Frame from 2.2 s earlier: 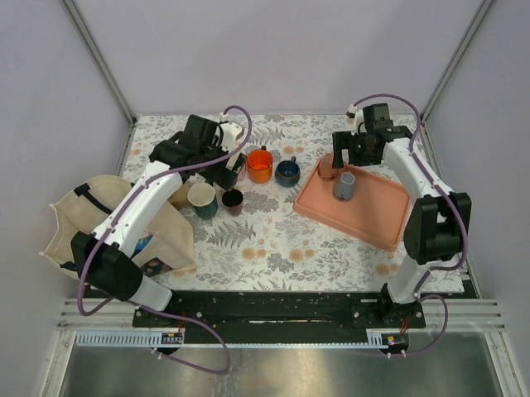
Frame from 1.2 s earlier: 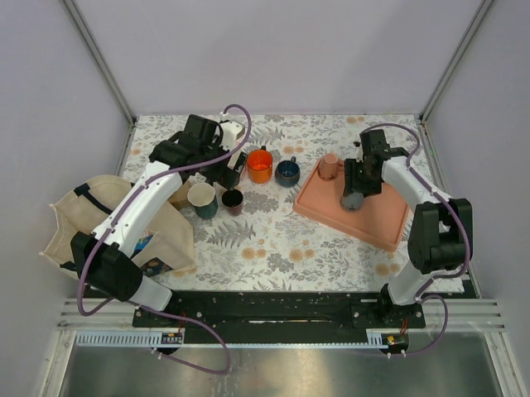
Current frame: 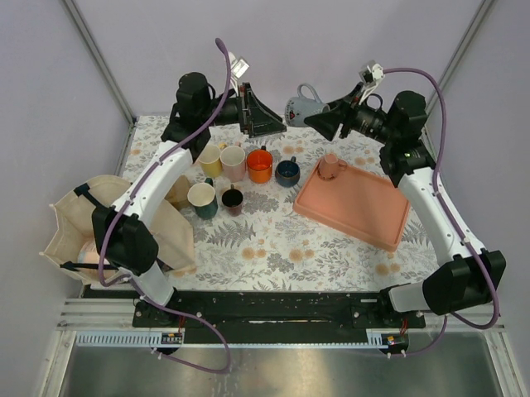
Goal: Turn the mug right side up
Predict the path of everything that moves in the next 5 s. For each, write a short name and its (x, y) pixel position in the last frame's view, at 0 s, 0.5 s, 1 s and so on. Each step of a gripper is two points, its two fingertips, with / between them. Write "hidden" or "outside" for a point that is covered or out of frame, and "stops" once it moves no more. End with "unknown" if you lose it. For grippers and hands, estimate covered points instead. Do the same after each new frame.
grey-blue mug: (304, 109) (290, 115) (272, 129) (253, 189) (254, 201) (255, 203) stops
robot's left gripper: (282, 119)/(286, 126) (288, 121)/(288, 121) (275, 131)/(277, 132) (256, 191)/(259, 190) (262, 204)/(264, 203) (264, 206)/(266, 206) (265, 206)/(269, 205) (265, 195)/(277, 194) (257, 156)/(273, 161) (234, 154)/(249, 160) (229, 154)/(244, 158)
robot's right gripper: (305, 119)/(315, 109) (286, 128)/(295, 117) (301, 146)/(321, 135) (322, 164)/(348, 162) (328, 176)/(355, 175) (330, 181)/(356, 180) (330, 183)/(356, 183) (331, 177)/(359, 175) (330, 182)/(351, 167) (321, 165)/(336, 147) (323, 172)/(336, 156)

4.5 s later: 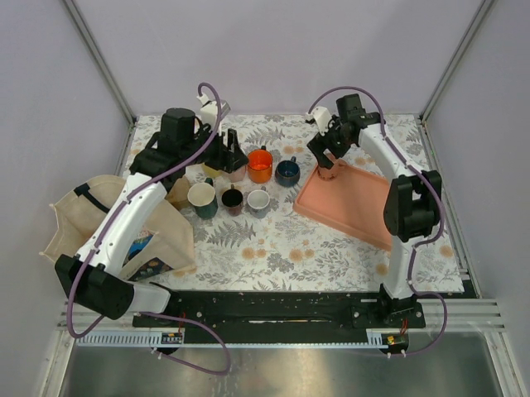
salmon pink mug: (329, 166) (329, 166) (327, 174) (328, 196) (327, 192) (308, 184) (304, 177) (299, 180) (296, 172) (288, 148) (285, 174)
robot's left gripper: (233, 154)/(249, 160) (230, 154)/(245, 158) (233, 155)/(247, 159) (235, 157)/(247, 160) (255, 179)/(264, 198) (272, 163)/(274, 184) (291, 165)/(290, 179) (297, 168)/(297, 170) (289, 165)/(289, 168) (281, 135)/(283, 139) (274, 177)/(277, 178)
robot's right gripper: (321, 166)/(336, 147) (323, 172)/(336, 157) (325, 176)/(336, 167) (327, 193)/(339, 188) (327, 184)/(338, 186) (313, 175)/(317, 185) (309, 164)/(310, 177) (303, 169)/(304, 183) (319, 154)/(318, 175) (339, 158)/(356, 168) (347, 175)/(368, 181)

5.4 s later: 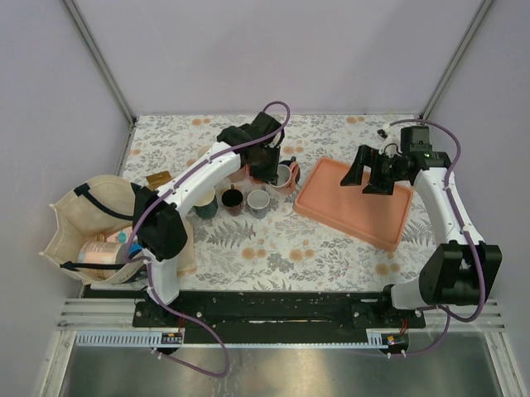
salmon pink mug: (283, 178) (281, 177) (280, 176) (281, 175) (284, 172) (287, 173) (290, 185) (290, 195) (291, 199) stops
robot's left gripper: (272, 183)/(275, 183) (270, 183)/(273, 183) (269, 182)/(272, 181) (270, 181)/(273, 180) (275, 174)/(281, 172) (271, 163)/(293, 157) (210, 148)/(234, 142) (192, 151)/(217, 149) stops
robot's right gripper: (341, 183)/(362, 190) (306, 175)/(324, 178) (293, 173)/(310, 175) (287, 170)/(303, 173) (292, 169)/(294, 169) (297, 173)/(298, 173) (302, 187)/(303, 186) (296, 194)/(297, 194) (299, 198)/(300, 197) (302, 196)/(303, 196) (297, 201)/(298, 200)

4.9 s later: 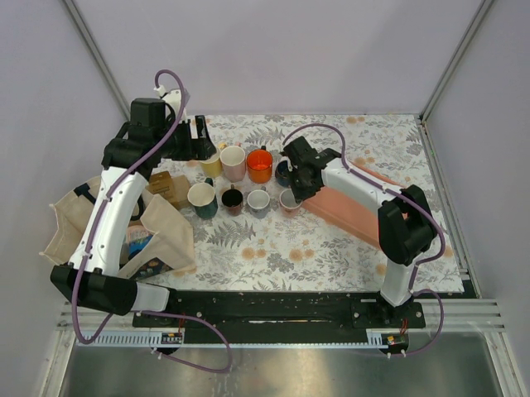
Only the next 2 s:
robot's left gripper: (190, 149)/(215, 149) (188, 149)/(213, 149) (189, 149)/(214, 149) (183, 152)/(210, 153) (170, 147)/(201, 151)
robot's right gripper: (298, 200)/(299, 200) (295, 203)/(296, 202) (292, 202)/(299, 200) (296, 184)/(322, 176) (335, 139)/(366, 138)

